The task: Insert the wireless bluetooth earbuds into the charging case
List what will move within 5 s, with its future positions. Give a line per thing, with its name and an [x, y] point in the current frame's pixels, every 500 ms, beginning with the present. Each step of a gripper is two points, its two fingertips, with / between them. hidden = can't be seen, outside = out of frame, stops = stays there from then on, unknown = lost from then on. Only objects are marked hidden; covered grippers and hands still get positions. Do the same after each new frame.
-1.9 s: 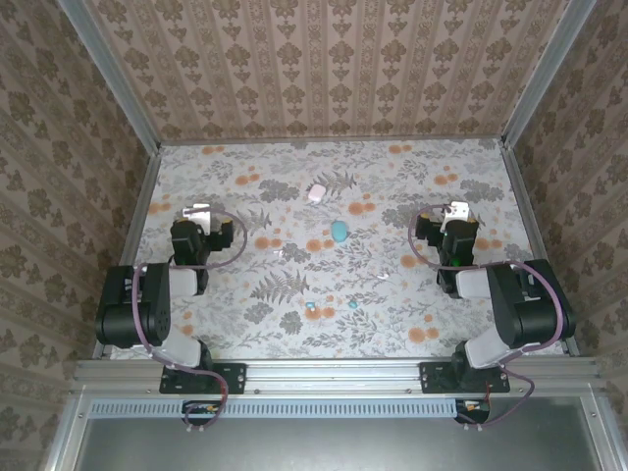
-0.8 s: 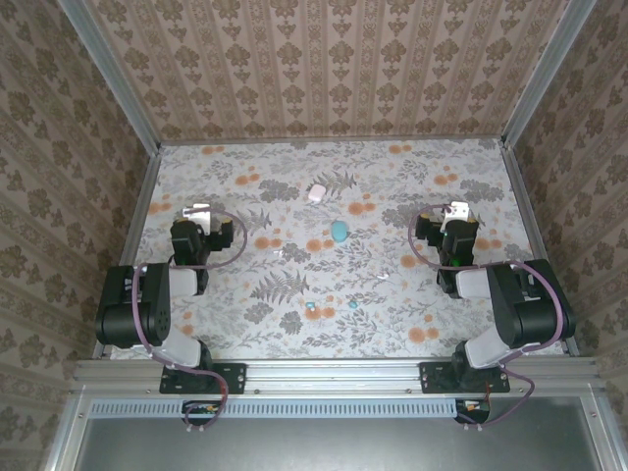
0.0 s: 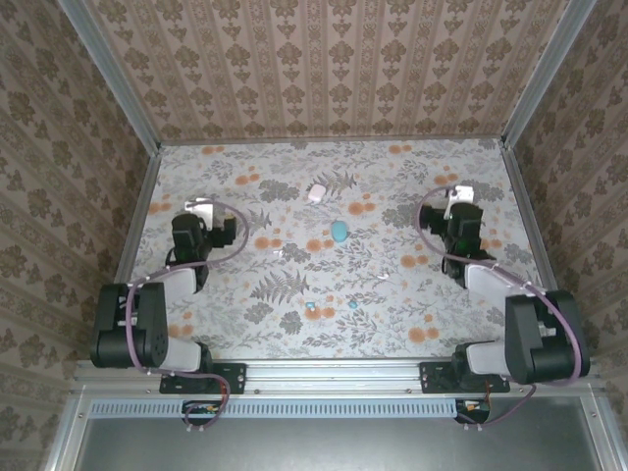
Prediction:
teal charging case: [339, 231] [339, 231] [339, 231] [339, 231] [342, 229] [346, 224] [350, 223] hidden hidden [339, 231] [329, 230]
robot's left gripper: [193, 216]/[227, 218] [198, 222]/[233, 221] [232, 230]/[265, 231] [232, 235]/[265, 236] [232, 238]/[264, 239] [233, 239]/[265, 241] [251, 232]/[280, 239] [256, 231]/[284, 240] [257, 230]/[285, 239] [259, 229]/[284, 243] [271, 226]/[287, 249]
robot's right gripper: [428, 205]/[463, 208] [374, 216]/[406, 216] [335, 234]/[362, 230] [333, 240]/[355, 235] [338, 235]/[360, 226] [348, 227]/[369, 219] [338, 226]/[354, 210] [344, 236]/[355, 217] [350, 237]/[356, 223] [346, 241]/[349, 232] [334, 242]/[337, 233]

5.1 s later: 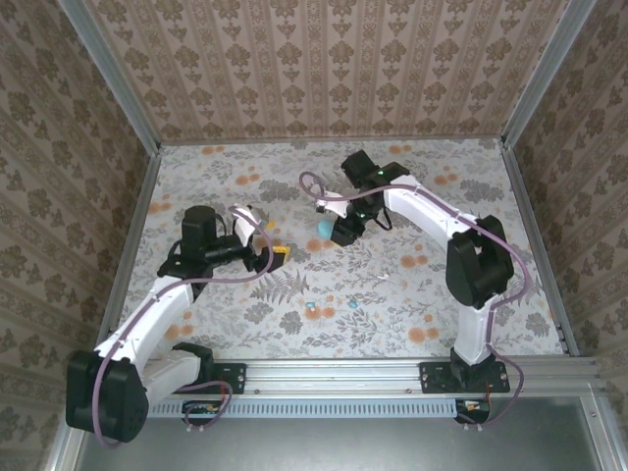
teal charging case: [327, 229] [325, 233] [321, 235] [319, 237] [319, 236] [318, 236] [317, 236] [310, 229] [300, 219] stops
robot's left gripper: [274, 225]/[289, 249] [301, 220]/[306, 245] [311, 226]/[313, 251] [317, 230]/[317, 251] [318, 232]/[318, 251] [318, 235]/[318, 251] [318, 238]/[317, 248] [305, 229]/[306, 239] [297, 220]/[299, 229] stops
robot's right gripper: [334, 241]/[336, 231] [333, 245]/[334, 235] [329, 249]/[330, 238] [327, 251]/[328, 240] [326, 251]/[327, 240] [326, 251]/[327, 240] [326, 253]/[327, 241] [321, 234]/[331, 210] [307, 230]/[319, 207] [302, 226]/[313, 206] [304, 210]/[318, 191]

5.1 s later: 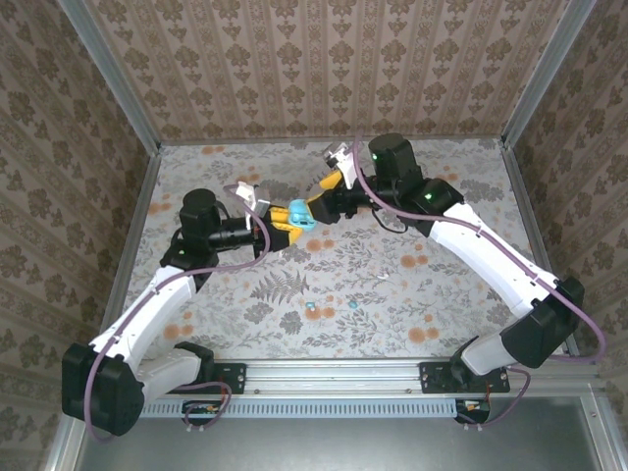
teal charging case: [301, 215] [298, 213] [286, 213] [261, 218] [250, 228] [238, 237] stops
teal earbud: [310, 305] [310, 305] [310, 305] [310, 305] hidden hidden hidden [333, 293] [333, 293] hidden hidden
robot's left gripper: [298, 220]/[301, 229] [298, 220]/[301, 228] [283, 219]/[288, 225] [258, 229]/[264, 233] [240, 244]/[248, 248] stops
robot's right gripper: [306, 204]/[321, 185] [310, 199]/[327, 185] [331, 214]/[351, 210] [326, 283]/[347, 276] [307, 301]/[321, 289] [309, 311]/[320, 300] [319, 295]/[327, 291] [328, 276]/[343, 277] [325, 292]/[334, 293] [326, 300]/[332, 300] [327, 286]/[334, 287]

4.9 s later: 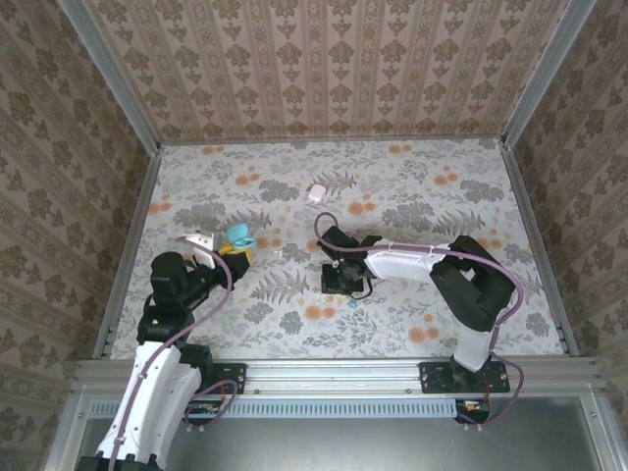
teal charging case: [240, 236] [240, 236] [240, 237] [239, 237] [239, 237] [241, 238] [253, 235] [277, 238] [285, 239] stops
robot's left gripper: [240, 247]/[248, 249] [240, 247]/[248, 249] [239, 247]/[247, 250] [239, 248]/[247, 250] [239, 248]/[247, 250] [240, 248]/[248, 251] [250, 244]/[257, 248] [279, 247]/[284, 255] [285, 245]/[290, 254] stops
robot's right gripper: [328, 290]/[333, 290] [330, 281]/[338, 282] [312, 275]/[321, 275] [313, 281]/[323, 281] [312, 280]/[322, 280] [316, 281]/[322, 281] [320, 267]/[325, 267] [317, 242]/[321, 242] [289, 235]/[294, 234] [284, 238]/[288, 238] [280, 243]/[284, 242]

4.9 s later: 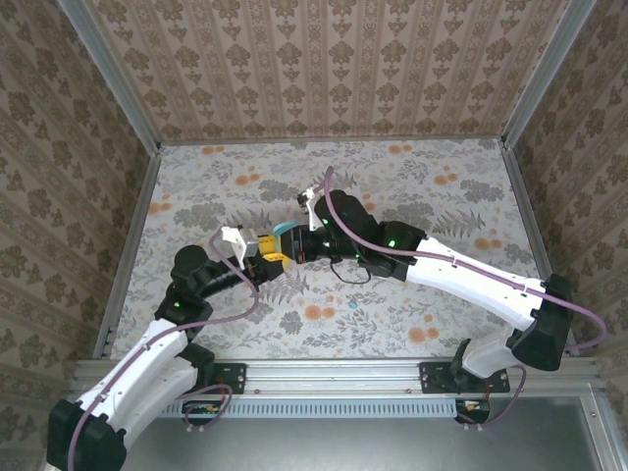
teal earbud: hidden hidden hidden hidden hidden [286, 239] [284, 246] [280, 251] stops
robot's right gripper: [280, 242]/[285, 242] [279, 245]/[283, 244] [275, 246]/[285, 244] [276, 244]/[289, 243] [282, 244]/[296, 242] [308, 234]/[321, 233] [344, 267]/[359, 267] [361, 303]/[375, 302] [352, 309]/[363, 307] [342, 305]/[352, 303] [332, 294]/[341, 293]

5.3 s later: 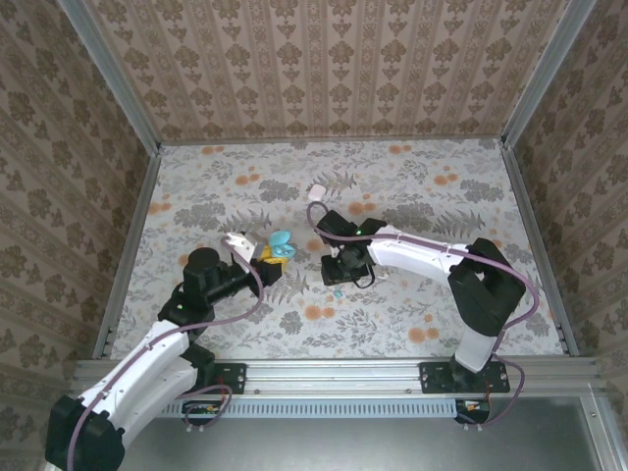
robot's right gripper: [330, 280]/[339, 279] [339, 279]/[342, 279] [341, 289]/[343, 289] [344, 297]/[346, 297] [339, 285]/[349, 284] [329, 296]/[340, 293] [331, 297]/[341, 295] stops

